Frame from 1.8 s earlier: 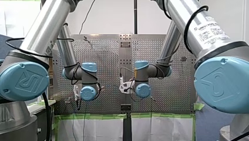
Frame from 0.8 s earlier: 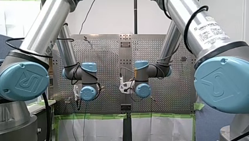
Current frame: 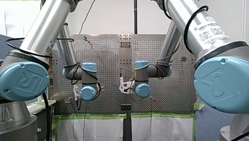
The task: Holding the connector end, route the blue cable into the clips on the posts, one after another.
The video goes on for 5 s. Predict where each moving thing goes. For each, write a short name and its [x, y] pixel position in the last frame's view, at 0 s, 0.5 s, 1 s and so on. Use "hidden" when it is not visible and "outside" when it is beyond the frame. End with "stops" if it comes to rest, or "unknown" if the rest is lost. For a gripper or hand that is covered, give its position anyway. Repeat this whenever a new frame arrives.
blue cable: [89, 96] [89, 96] [89, 96] [89, 96] [89, 96] [88, 96] [86, 95] [84, 92] [82, 89] [80, 84] [78, 78]
robot's left gripper: [98, 86] [98, 86] [98, 86] [98, 86] [98, 86] [96, 87] [95, 89] [97, 85] [92, 79] [91, 69] [88, 55]
robot's right gripper: [133, 84] [133, 84] [133, 84] [133, 84] [133, 84] [135, 89] [137, 101] [135, 98] [128, 83] [123, 65] [120, 59]

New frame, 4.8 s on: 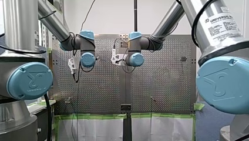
blue cable: [79, 81] [77, 75] [73, 73] [70, 71] [69, 70] [68, 70] [67, 71] [67, 71] [67, 71] [69, 71] [69, 71]
robot's left gripper: [90, 61] [86, 45] [81, 46] [78, 43] [77, 35] [78, 33] [76, 34] [77, 36] [77, 38] [78, 38] [77, 35]
robot's right gripper: [121, 61] [117, 56] [114, 49] [110, 40] [108, 36] [106, 39] [104, 40] [103, 40] [104, 43] [104, 41] [102, 40]

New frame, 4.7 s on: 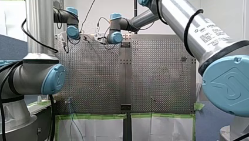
robot's left gripper: [78, 36] [78, 35] [77, 37] [78, 37] [79, 39] [78, 37] [78, 36] [78, 40] [77, 39] [79, 38] [79, 42]
robot's right gripper: [102, 40] [102, 41] [103, 42] [104, 42] [105, 43] [104, 43] [104, 43] [106, 43] [107, 43] [105, 42] [108, 42]

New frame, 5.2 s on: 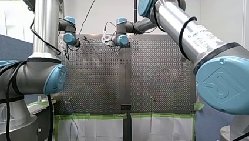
blue cable: [66, 72] [65, 72] [65, 72] [65, 72] [68, 72] [70, 72] [72, 72] stops
robot's left gripper: [79, 43] [79, 42] [79, 41] [79, 42] [76, 45] [73, 46] [75, 44] [81, 35] [88, 37] [92, 34] [93, 37]

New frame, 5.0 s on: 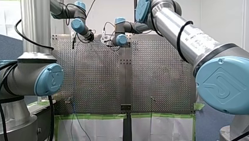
blue cable: [74, 72] [75, 72] [75, 72] [74, 72] [74, 72] [74, 72] [73, 68] [74, 65] [75, 62] [73, 58] [72, 55]
robot's left gripper: [93, 37] [94, 38] [94, 40] [95, 40] [93, 40] [93, 41] [95, 46] [96, 49] [98, 53] [103, 60] [104, 68]
robot's right gripper: [109, 43] [108, 43] [108, 44] [108, 44] [109, 44] [109, 45] [111, 50] [114, 56] [116, 62] [120, 69] [123, 75]

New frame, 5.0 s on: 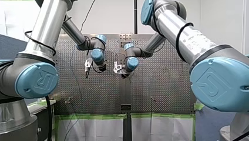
blue cable: [72, 55] [73, 52] [73, 48] [75, 45] [79, 42] [83, 40] [87, 42] [90, 46] [92, 51] [95, 56] [97, 59]
robot's left gripper: [104, 68] [108, 73] [112, 82] [116, 87] [120, 94] [127, 98] [129, 103] [133, 101] [138, 108] [144, 100] [146, 100]
robot's right gripper: [123, 75] [127, 81] [130, 85] [134, 90] [138, 94] [142, 99] [147, 103] [154, 106] [159, 100] [162, 100] [167, 99]

